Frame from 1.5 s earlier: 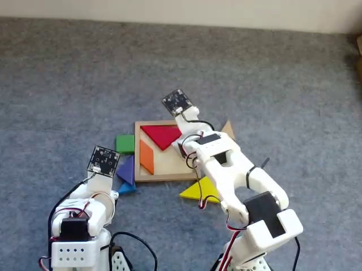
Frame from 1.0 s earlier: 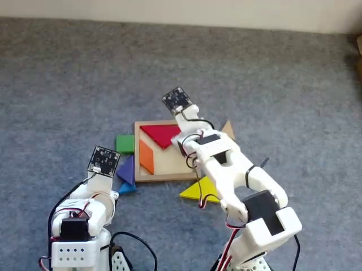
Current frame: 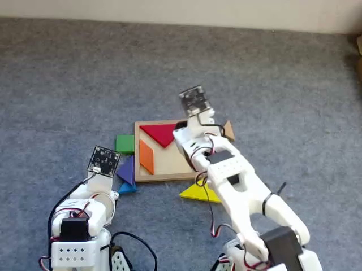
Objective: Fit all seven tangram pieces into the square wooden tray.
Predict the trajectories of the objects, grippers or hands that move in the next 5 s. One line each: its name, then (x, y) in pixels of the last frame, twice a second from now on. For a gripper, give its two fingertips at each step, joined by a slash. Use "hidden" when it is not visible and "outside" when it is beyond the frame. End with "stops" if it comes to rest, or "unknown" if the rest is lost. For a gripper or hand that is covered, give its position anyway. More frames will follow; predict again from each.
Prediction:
orange parallelogram: (147, 156) (147, 156) (147, 156) (147, 156) (147, 156) (147, 154) (147, 151) (147, 147) stops
right gripper: (186, 148)/(191, 142) (175, 159)/(180, 153) (165, 171)/(169, 164) (155, 178)/(159, 172) (151, 171)/(155, 165) (153, 169)/(158, 164) (154, 165)/(159, 160) (155, 160)/(159, 155) (175, 156)/(180, 151) (200, 161)/(206, 154) (208, 180)/(216, 168)

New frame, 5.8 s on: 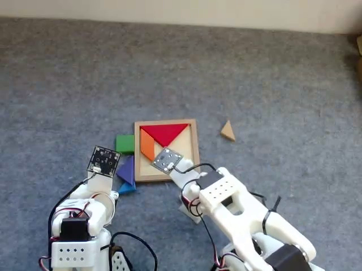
square wooden tray: (167, 150) (167, 150) (166, 148) (165, 147) (164, 147) (164, 146) (164, 146) (164, 145) stops
large red triangle: (164, 133) (164, 133) (162, 131) (161, 129) (161, 129) (161, 129) (160, 128) (159, 127) stops
large yellow triangle: hidden (195, 193) (195, 185) (193, 183) (192, 182) stops
right gripper: (196, 222)/(208, 202) (196, 217)/(206, 195) (201, 211)/(210, 188) (202, 209)/(211, 186) (205, 210)/(213, 186) (208, 211)/(216, 186) (207, 202)/(215, 179) (203, 187)/(213, 167) (186, 192)/(198, 172) (187, 197)/(199, 174) (186, 196)/(197, 175)

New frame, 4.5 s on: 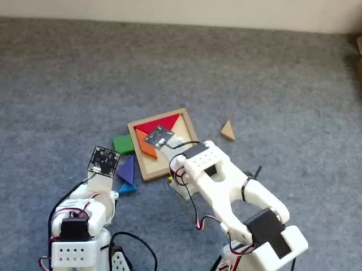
large yellow triangle: (194, 180) (192, 180) (192, 181) (199, 183) (203, 178) (202, 166) hidden (209, 157) (211, 159) (215, 155) (215, 149)
right gripper: (187, 197)/(199, 174) (186, 196)/(197, 175) (187, 195)/(197, 175) (192, 192)/(202, 173) (194, 183)/(206, 167) (193, 172)/(205, 158) (190, 163)/(203, 152) (199, 169)/(211, 153) (203, 176)/(215, 156) (208, 172)/(221, 152) (212, 167)/(223, 145)

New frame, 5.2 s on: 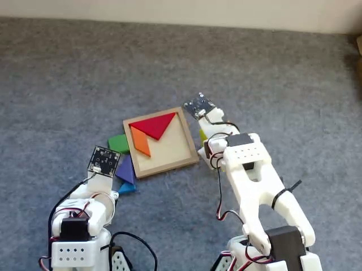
large yellow triangle: (215, 148) (194, 142) (179, 140) (176, 139) stops
right gripper: (212, 165)/(223, 145) (189, 158)/(200, 138) (170, 153)/(183, 134) (169, 151)/(183, 132) (176, 141)/(190, 124) (199, 130)/(216, 118) (216, 126)/(235, 120) (218, 130)/(236, 127) (221, 130)/(238, 128) (218, 132)/(234, 129) (219, 132)/(234, 129)

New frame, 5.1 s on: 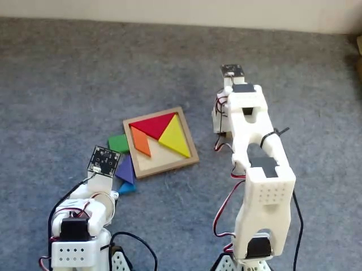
small tan triangle: (230, 130) hidden hidden hidden hidden (161, 147) (161, 147) (160, 147) (160, 147) hidden hidden
right gripper: (219, 132)/(234, 129) (218, 132)/(232, 128) (193, 153)/(205, 144) (173, 161)/(182, 150) (166, 165)/(173, 152) (166, 165)/(173, 152) (169, 163)/(175, 152) (173, 157)/(179, 147) (176, 154)/(182, 145) (167, 155)/(172, 148) (161, 162)/(166, 155)

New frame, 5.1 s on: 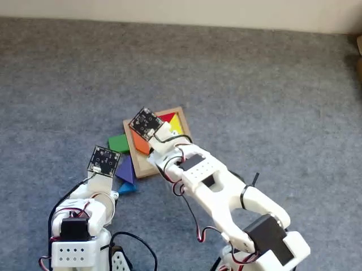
small tan triangle: hidden hidden (162, 152) (162, 152) hidden (160, 158) (157, 151) (156, 149) (156, 150) (155, 147) (152, 143)
right gripper: (159, 164)/(165, 157) (165, 160)/(170, 154) (171, 157)/(176, 150) (169, 160)/(174, 154) (165, 168)/(170, 162) (163, 170)/(168, 164) (162, 165)/(168, 159) (161, 162)/(167, 156) (162, 165)/(167, 159) (163, 164)/(168, 158) (165, 161)/(170, 155)

